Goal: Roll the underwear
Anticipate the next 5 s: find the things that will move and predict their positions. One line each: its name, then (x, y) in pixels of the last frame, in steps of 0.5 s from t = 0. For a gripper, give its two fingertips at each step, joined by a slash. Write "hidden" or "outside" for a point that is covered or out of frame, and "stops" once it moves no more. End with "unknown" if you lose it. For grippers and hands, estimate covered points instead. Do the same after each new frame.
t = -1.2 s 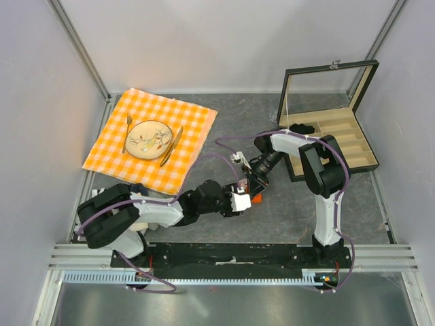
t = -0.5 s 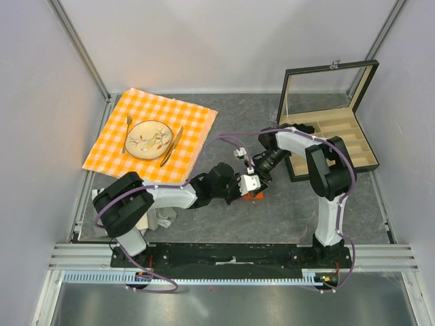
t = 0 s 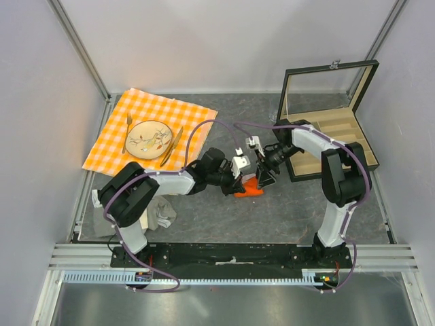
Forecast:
orange underwear: (249, 187) (249, 187) (249, 188) (250, 191) (252, 191) (258, 183) (301, 144) (308, 136) (304, 138) (302, 142) (302, 142)
robot's left gripper: (244, 190)/(244, 190) (245, 189)/(245, 189) (245, 189)/(245, 189) (236, 187)/(241, 193) (223, 176)/(230, 184) (202, 181)/(211, 192) (199, 179)/(208, 191) (195, 177)/(206, 188) stops
robot's right gripper: (257, 187)/(256, 178) (250, 184)/(253, 175) (252, 185)/(252, 182) (251, 186)/(251, 186) (254, 186)/(254, 186) (260, 178)/(260, 178) (309, 135)/(309, 135) (310, 131)/(310, 131) (306, 136)/(306, 136) (303, 142)/(303, 142) (304, 143)/(305, 141)

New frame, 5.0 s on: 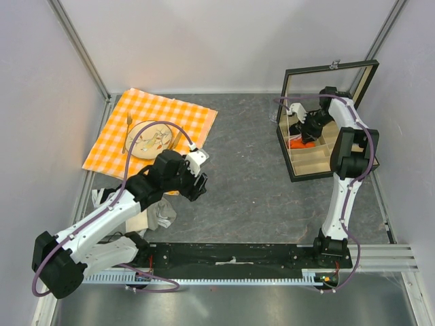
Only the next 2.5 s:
robot's left gripper: (195, 179)/(205, 190) (194, 177)/(205, 189) (188, 171)/(203, 184) (179, 174)/(197, 185) (164, 176)/(182, 187) (157, 183)/(176, 193)
robot's right gripper: (304, 144)/(305, 141) (308, 142)/(312, 133) (318, 128)/(325, 117) (313, 137)/(329, 120) (308, 124)/(329, 114) (320, 116)/(346, 112)

